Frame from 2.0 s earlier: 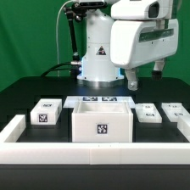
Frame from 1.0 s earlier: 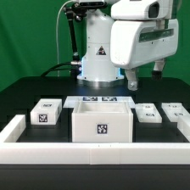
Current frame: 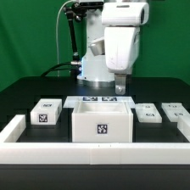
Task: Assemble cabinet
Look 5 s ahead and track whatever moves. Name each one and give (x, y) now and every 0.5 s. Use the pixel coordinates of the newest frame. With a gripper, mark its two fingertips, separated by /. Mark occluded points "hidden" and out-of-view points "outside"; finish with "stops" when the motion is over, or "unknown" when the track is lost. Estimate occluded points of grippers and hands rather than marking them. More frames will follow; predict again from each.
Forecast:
white cabinet body: (102, 121) (102, 121) (102, 121) (102, 121) (102, 121) (102, 121) (102, 121) (103, 122) (103, 124) (103, 125) (106, 128)
gripper: (120, 93)/(124, 84) (117, 95)/(117, 87) (115, 99)/(111, 90) (112, 102)/(108, 93) (111, 105)/(108, 95) (109, 111)/(106, 100) (108, 113)/(107, 103) (107, 108)/(107, 107) (107, 108)/(107, 107) (107, 108)/(107, 108) (116, 115)/(116, 114)

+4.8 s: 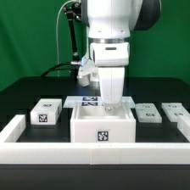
white cabinet body: (103, 126) (110, 130) (134, 131) (146, 131) (153, 131) (161, 131) (163, 132) stops
gripper: (109, 112)/(109, 112) (115, 115)/(115, 114) (134, 116)/(134, 115) (148, 117)/(147, 116) (163, 116)/(163, 115) (165, 119)/(160, 112) (167, 123)/(158, 109) (168, 105)/(159, 94) (172, 92)/(165, 83) (182, 97)/(176, 88) (182, 109)/(176, 98)

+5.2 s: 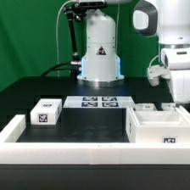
white cabinet door with handle: (176, 113) (176, 113) (177, 113) (175, 103) (167, 100) (164, 99) (164, 100) (163, 101) (165, 101) (165, 103) (165, 105)
gripper: (180, 113)/(174, 101) (177, 110)/(175, 106) (176, 109)/(175, 108) (173, 94)/(173, 94) (162, 93)/(162, 92) (163, 93)/(163, 93) (162, 95)/(162, 94) (162, 95)/(162, 94) (163, 96)/(163, 95) (163, 98)/(163, 97) (163, 99)/(162, 98)

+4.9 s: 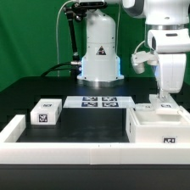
white cabinet door with handle: (164, 104) (167, 108) (171, 113) (173, 117) stops
gripper: (163, 99)/(162, 98) (165, 103)/(165, 102) (169, 109)/(169, 108) (172, 112)/(171, 111) (172, 113)/(171, 112) (176, 120)/(168, 107) (176, 116)/(167, 103) (161, 97)/(156, 88) (160, 99)/(155, 89) (156, 98)/(152, 89) (149, 106)/(146, 96)

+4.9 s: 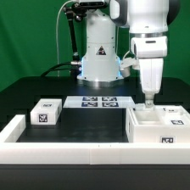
white cabinet door with handle: (148, 113) (148, 113) (148, 113) (148, 113) (147, 108) (142, 100) (140, 100) (142, 102) (142, 103) (142, 103) (142, 105)
gripper: (150, 105)/(146, 95) (149, 113)/(146, 102) (148, 111)/(147, 105) (147, 109)/(147, 108) (148, 100)/(148, 99) (141, 95)/(141, 94) (139, 94)/(139, 93) (142, 97)/(142, 96) (141, 97)/(141, 97) (140, 98)/(140, 97) (141, 100)/(141, 99)

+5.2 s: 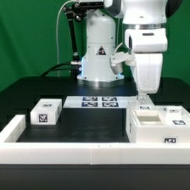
white cabinet door with handle: (143, 106) (145, 110) (147, 114) (149, 117) stops
gripper: (141, 101)/(141, 100) (140, 102)/(140, 101) (145, 108)/(144, 107) (148, 114)/(147, 112) (149, 116)/(146, 111) (151, 122)/(144, 107) (150, 119)/(144, 105) (145, 101)/(148, 93) (137, 101)/(151, 94) (133, 100)/(166, 95) (130, 108)/(166, 105)

